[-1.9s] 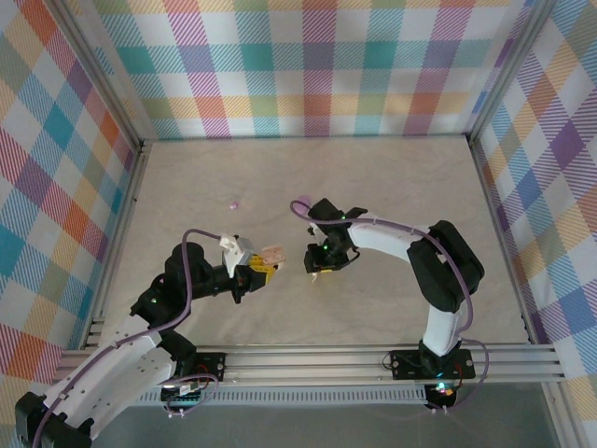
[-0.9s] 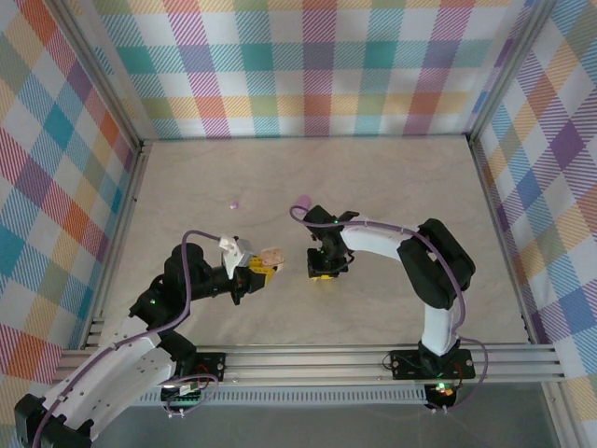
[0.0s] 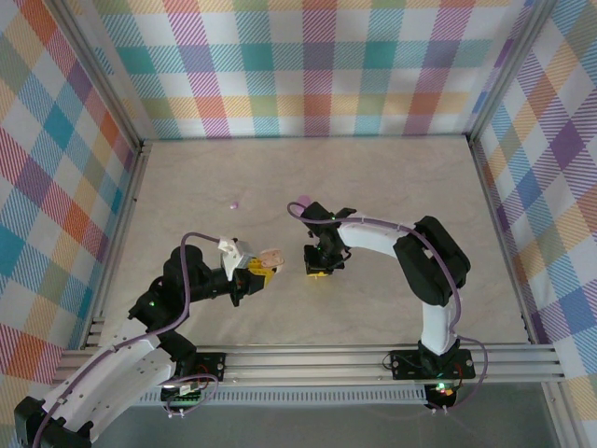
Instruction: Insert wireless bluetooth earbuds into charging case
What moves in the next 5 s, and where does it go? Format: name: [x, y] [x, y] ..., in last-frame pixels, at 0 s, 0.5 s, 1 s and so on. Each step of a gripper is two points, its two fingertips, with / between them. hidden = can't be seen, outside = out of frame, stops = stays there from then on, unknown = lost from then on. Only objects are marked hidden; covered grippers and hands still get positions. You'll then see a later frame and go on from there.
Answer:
pink charging case: [271, 259] [273, 259] [287, 248] [301, 236] [304, 235] [305, 237] [306, 239] [307, 242] [306, 245] [304, 248] [303, 250]
pale pink earbud: [316, 276] [320, 269] hidden hidden hidden hidden hidden hidden hidden hidden [299, 242]
robot's left gripper: [270, 268]/[271, 272] [271, 267]/[272, 271] [284, 256]/[286, 260] [303, 241]/[305, 244] [311, 239]/[313, 243] [311, 241]/[313, 245] [311, 242]/[313, 246] [314, 246]/[315, 251] [313, 249]/[314, 254] stops
robot's right gripper: [310, 271]/[314, 271] [316, 261]/[318, 261] [332, 224]/[334, 224] [322, 221]/[323, 220] [304, 216]/[306, 215] [305, 219]/[306, 218] [310, 223]/[312, 222] [307, 225]/[308, 225] [302, 230]/[304, 229] [302, 235]/[303, 233] [301, 239]/[302, 238]

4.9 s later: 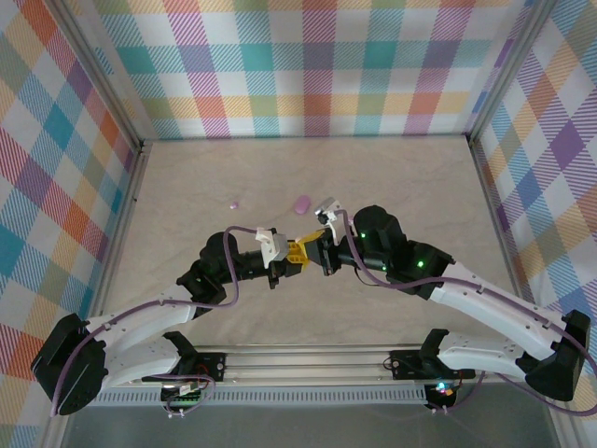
robot's right gripper: [301, 239]/[302, 238] [304, 241]/[305, 240] [302, 246]/[305, 242] [303, 245]/[307, 241] [309, 242]/[316, 235] [309, 231]/[314, 226] [303, 245]/[305, 243] [302, 252]/[305, 249] [303, 251]/[305, 249] [304, 250]/[307, 249] [309, 243]/[314, 240]

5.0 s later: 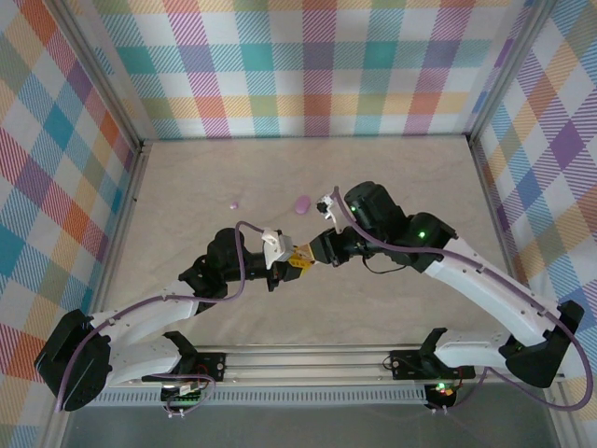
pale pink earbud: hidden hidden hidden hidden hidden [303, 248] [298, 248] [294, 248] [291, 249] [290, 253] hidden
robot's right gripper: [309, 243]/[314, 240] [296, 250]/[302, 245] [293, 250]/[300, 245] [290, 249]/[297, 244] [296, 248]/[298, 246] [309, 240]/[310, 240] [295, 237]/[295, 236] [294, 242]/[294, 241] [296, 244]/[296, 243] [294, 248]/[296, 247] [294, 250]/[298, 247]

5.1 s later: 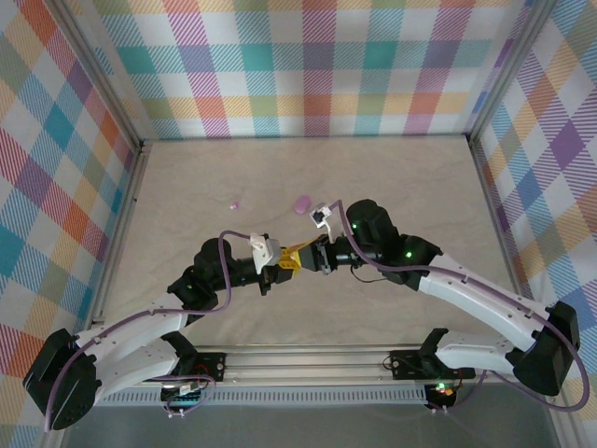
pale pink earbud: hidden hidden [305, 248] [298, 250] hidden hidden hidden hidden [293, 244] stops
robot's right gripper: [294, 249]/[299, 246] [304, 243]/[310, 239] [307, 249]/[312, 237] [297, 257]/[301, 244] [295, 256]/[298, 242] [292, 254]/[295, 241] [294, 251]/[296, 245] [298, 243]/[300, 239] stops

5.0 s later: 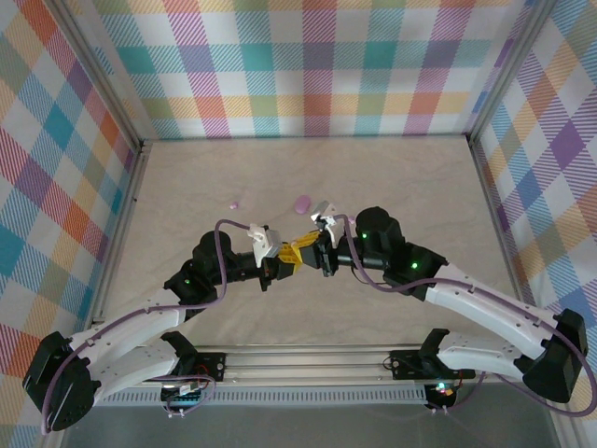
pale pink earbud: [292, 243] [294, 242] [293, 241] [291, 241] [290, 241] [290, 243] [292, 246] [320, 297] [349, 339] [357, 345] [356, 345]
robot's left gripper: [301, 253]/[302, 257] [301, 252]/[302, 256] [299, 253]/[301, 257] [299, 253]/[300, 257] [298, 252]/[299, 256] [297, 251]/[298, 255] [296, 252]/[298, 256] [297, 251]/[299, 255] [295, 248]/[297, 251] [292, 257]/[294, 260] [289, 260]/[291, 264]
robot's right gripper: [294, 243]/[297, 239] [296, 242]/[299, 239] [295, 241]/[297, 238] [293, 242]/[296, 238] [291, 244]/[293, 239] [290, 244]/[293, 238] [290, 247]/[294, 239] [294, 244]/[300, 234] [302, 238]/[311, 231] [347, 255]/[357, 252] [351, 334]/[360, 331]

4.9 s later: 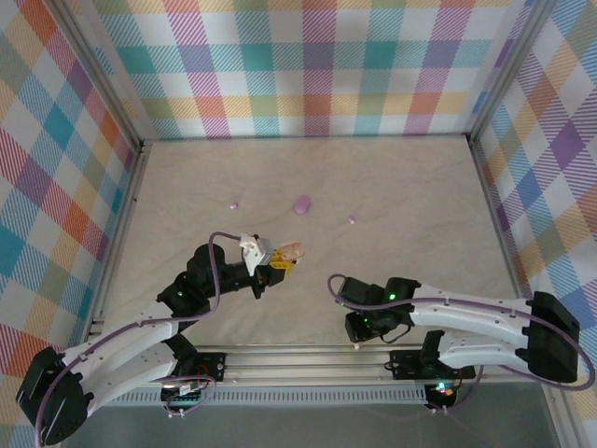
pink charging case: [291, 252] [291, 254] [290, 255] [289, 259] [292, 266] [294, 263] [297, 260] [299, 257] [300, 255] [301, 252] [306, 245]
pale pink earbud: [356, 345] [356, 345] [357, 345] [358, 343] hidden hidden hidden hidden hidden hidden [328, 246]
robot's left gripper: [290, 259]/[292, 263] [289, 262]/[291, 266] [288, 262]/[290, 266] [288, 264]/[289, 267] [291, 272]/[292, 276] [299, 269]/[300, 273] [299, 263]/[300, 268] [296, 262]/[297, 266] [293, 263]/[294, 268] [295, 265]/[296, 269] [308, 250]/[310, 254]
robot's right gripper: [351, 330]/[362, 326] [350, 345]/[360, 340] [351, 333]/[356, 331] [346, 329]/[355, 324] [353, 337]/[363, 332] [353, 339]/[363, 335] [352, 338]/[359, 334] [352, 343]/[361, 338] [349, 327]/[351, 326] [348, 271]/[350, 272] [331, 238]/[332, 239]

